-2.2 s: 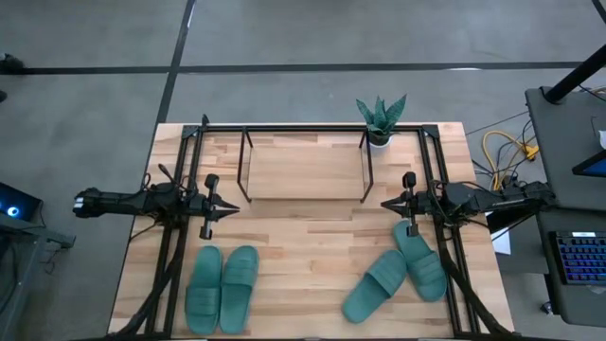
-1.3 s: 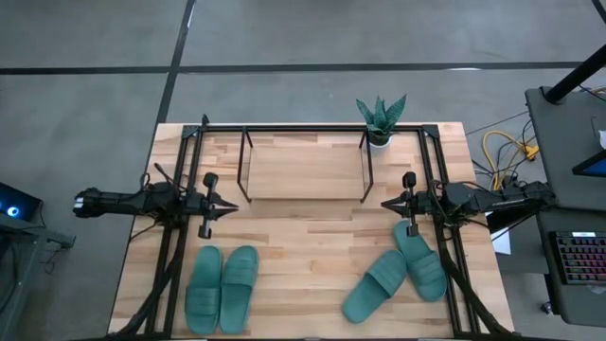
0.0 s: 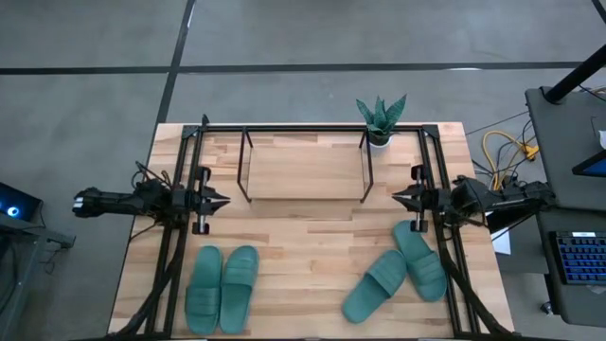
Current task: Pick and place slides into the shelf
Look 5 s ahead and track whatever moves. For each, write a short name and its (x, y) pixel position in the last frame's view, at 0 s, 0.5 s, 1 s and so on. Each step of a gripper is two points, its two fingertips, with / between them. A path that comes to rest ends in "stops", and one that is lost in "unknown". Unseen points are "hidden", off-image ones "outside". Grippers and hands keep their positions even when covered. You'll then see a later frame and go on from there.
robot's left gripper: (229, 200)/(229, 201) (226, 197)/(225, 207) (235, 202)/(233, 215) (231, 201)/(230, 214) (233, 196)/(232, 209) (233, 195)/(233, 208) (232, 194)/(233, 207) (233, 192)/(234, 205) stops
robot's right gripper: (392, 196)/(392, 195) (400, 224)/(397, 209) (345, 220)/(346, 207) (325, 252)/(323, 240) (323, 261)/(322, 249) (332, 271)/(334, 260) (361, 285)/(365, 275) (375, 298)/(378, 289) (374, 293)/(377, 285) (377, 281)/(380, 274) (379, 279)/(382, 272)

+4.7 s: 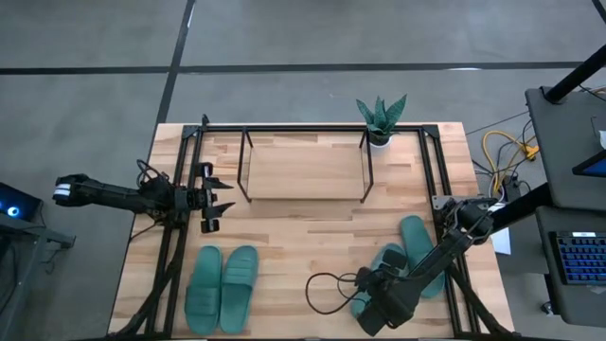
green slide sandal: (380, 282) (381, 280) (383, 278) (384, 277) (378, 277) (367, 272) (351, 263) (338, 240) (326, 209) (324, 180) (330, 162)
robot's right gripper: (378, 280)/(381, 273) (382, 276)/(384, 269) (383, 273)/(386, 267) (386, 270)/(386, 269) (383, 270)/(383, 270) (369, 268)/(369, 268) (352, 258)/(352, 257) (337, 234)/(337, 234) (325, 202)/(325, 202) (326, 172)/(326, 172) (332, 153)/(332, 153)

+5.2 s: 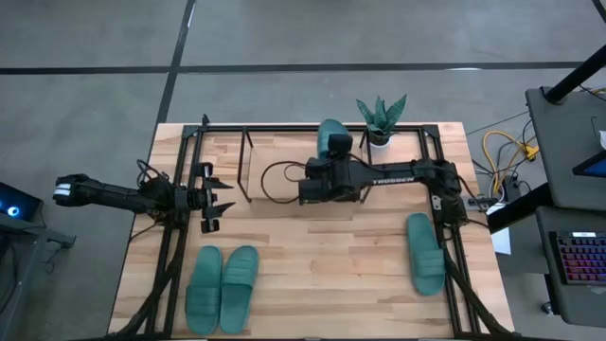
green slide sandal: (332, 157) (336, 151) (339, 145) (339, 142) (340, 141) (344, 144) (344, 145) (342, 149) (347, 150) stops
robot's right gripper: (333, 148)/(333, 148) (338, 139)/(338, 139) (341, 134)/(341, 134) (338, 131)/(338, 131) (339, 130)/(339, 130) (342, 134)/(342, 133) (340, 135)/(340, 134) (340, 137)/(340, 137) (344, 139)/(344, 139) stops

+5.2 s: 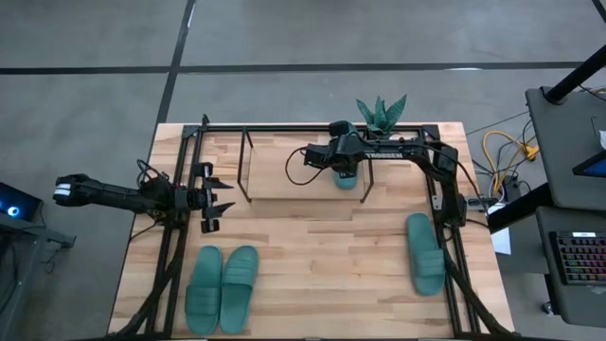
robot's right gripper: (345, 143)/(345, 143) (345, 144)/(345, 144) (346, 150)/(346, 148) (346, 151)/(346, 145) (336, 165)/(336, 159) (339, 159)/(338, 154) (346, 149)/(345, 144) (342, 149)/(342, 145) (344, 147)/(344, 146) stops

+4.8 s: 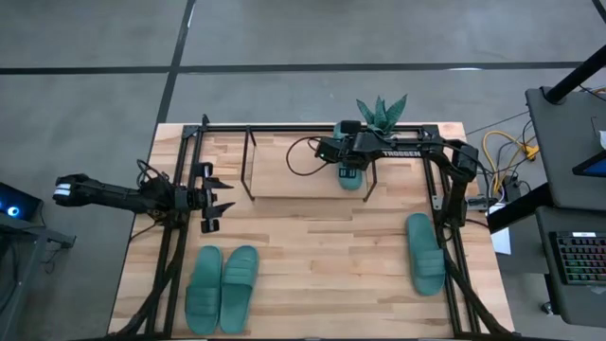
robot's left gripper: (233, 189)/(235, 202) (233, 189)/(235, 202) (233, 189)/(235, 202) (233, 189)/(235, 202) (233, 189)/(235, 202) (233, 189)/(235, 202) (233, 189)/(235, 202) (232, 189)/(233, 202) (229, 192)/(229, 206) (254, 189)/(252, 203) (253, 189)/(251, 204)
robot's right gripper: (346, 145)/(346, 144) (344, 149)/(345, 145) (340, 157)/(341, 150) (328, 178)/(328, 173) (346, 225)/(347, 219) (367, 261)/(367, 256) (369, 262)/(370, 258) (369, 263)/(369, 258) (367, 240)/(368, 236) (379, 212)/(381, 210) (383, 208)/(385, 205)

